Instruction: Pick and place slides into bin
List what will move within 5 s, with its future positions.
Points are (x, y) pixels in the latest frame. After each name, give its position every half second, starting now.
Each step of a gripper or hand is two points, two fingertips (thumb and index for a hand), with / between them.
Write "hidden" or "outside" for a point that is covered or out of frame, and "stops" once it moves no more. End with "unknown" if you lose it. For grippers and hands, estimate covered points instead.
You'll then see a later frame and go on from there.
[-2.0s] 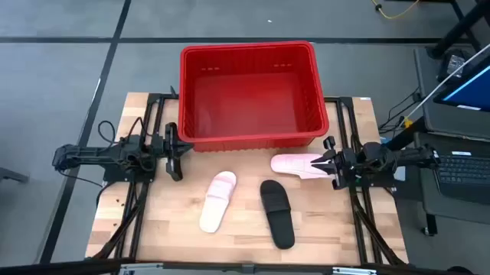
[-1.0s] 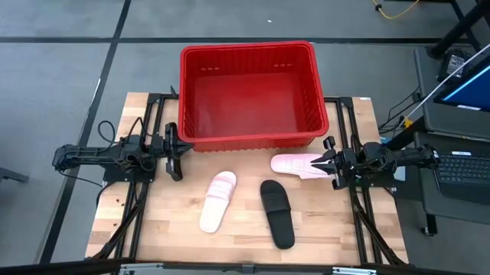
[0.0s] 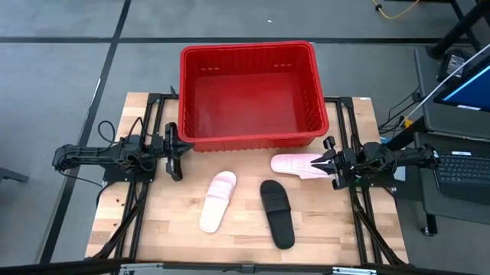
robot's left gripper: (195, 146)/(195, 146) (195, 146)/(195, 146) (195, 146)/(195, 146) (195, 146)/(195, 146) (195, 146)/(195, 146) (195, 146)/(195, 146) (194, 145)/(195, 145) (189, 146)/(189, 146) (195, 146)/(195, 146) (200, 151)/(200, 151) (210, 156)/(210, 156)
robot's right gripper: (312, 165)/(311, 162) (312, 165)/(311, 162) (312, 165)/(311, 162) (312, 165)/(311, 162) (312, 165)/(311, 162) (312, 165)/(311, 162) (312, 165)/(312, 162) (316, 156)/(316, 156) (310, 156)/(310, 156) (307, 155)/(307, 155) (302, 156)/(302, 156)

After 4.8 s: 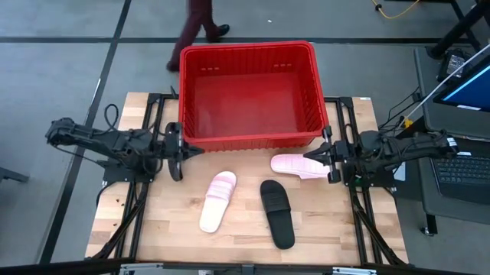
robot's left gripper: (206, 153)/(206, 153) (213, 160)/(213, 160) (214, 170)/(214, 170) (205, 180)/(205, 181) (192, 178)/(192, 178) (192, 178)/(192, 179) (188, 174)/(192, 180) (187, 173)/(192, 182) (182, 171)/(187, 180) (177, 166)/(183, 174) (174, 157)/(180, 163)

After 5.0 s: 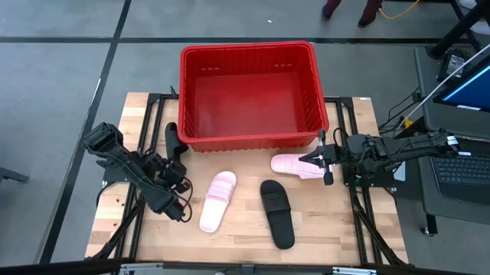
black slide sandal: (174, 151) (174, 151) (174, 151) (174, 151) (174, 151) (173, 151) (174, 158) (178, 178) (182, 193) (197, 188) (210, 178)
robot's left gripper: (174, 157)/(180, 163) (175, 151)/(181, 158) (177, 148)/(183, 155) (174, 144)/(179, 150) (173, 140)/(178, 146) (175, 139)/(178, 142) (175, 147)/(175, 148) (176, 166)/(176, 166) (183, 179)/(183, 179) (193, 178)/(193, 178) (204, 167)/(204, 167)

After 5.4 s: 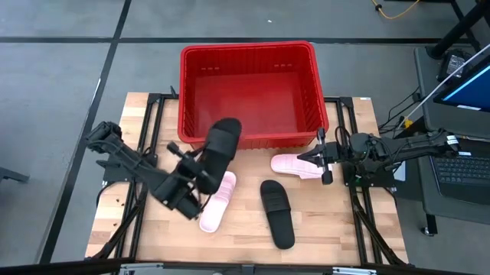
black slide sandal: (218, 156) (216, 132) (211, 111) (216, 99) (238, 92) (231, 81) (221, 82) (218, 81) (217, 78) (218, 81) (219, 87)
robot's left gripper: (210, 142)/(210, 143) (206, 115)/(206, 115) (202, 98)/(202, 98) (202, 88)/(202, 88) (231, 65)/(232, 66) (226, 60)/(226, 61) (209, 71)/(209, 72) (204, 68)/(205, 68) (205, 67)/(205, 67) (205, 71)/(205, 71) (206, 75)/(206, 75)
robot's right gripper: (297, 158)/(297, 158) (300, 146)/(300, 145) (300, 136)/(300, 136) (300, 136)/(300, 135) (299, 138)/(299, 137) (301, 138)/(301, 138) (304, 137)/(304, 137) (307, 114)/(307, 113) (298, 92)/(298, 92) (293, 86)/(293, 85) (293, 83)/(293, 83)

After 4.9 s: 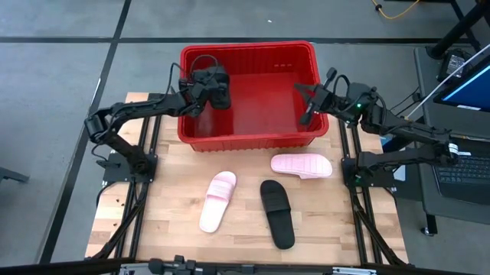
black slide sandal: (219, 86) (218, 89) (221, 92) (223, 95) (225, 97) (224, 98) (222, 97) stops
human hand: outside outside outside outside outside outside outside (191, 273)/(186, 266) (185, 273)/(179, 266) (184, 273)/(178, 265) (188, 270)/(186, 256)
robot's left gripper: (207, 75)/(207, 75) (206, 77)/(207, 77) (211, 78)/(211, 78) (217, 86)/(217, 86) (218, 87)/(219, 87) (217, 88)/(219, 89) (217, 86)/(222, 88) (217, 86)/(223, 89) (213, 87)/(219, 91) (211, 88)/(216, 92) (224, 90)/(225, 97)

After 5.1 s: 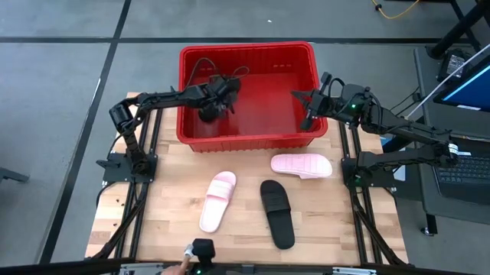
black slide sandal: (219, 99) (219, 99) (218, 99) (218, 99) (214, 99) (208, 100) stops
human hand: (189, 269)/(188, 254) (188, 265)/(189, 247) (186, 262)/(188, 245) (185, 260)/(186, 243) (183, 262)/(183, 245) (180, 269)/(177, 255) (175, 272)/(168, 263) (175, 269)/(168, 260) stops
robot's left gripper: (225, 92)/(226, 99) (224, 93)/(223, 100) (222, 88)/(222, 95) (222, 88)/(221, 93) (216, 86)/(216, 87) (208, 86)/(208, 86) (204, 91)/(204, 91) (202, 90)/(202, 90) (203, 90)/(203, 90) (202, 89)/(204, 91) (205, 87)/(208, 92)

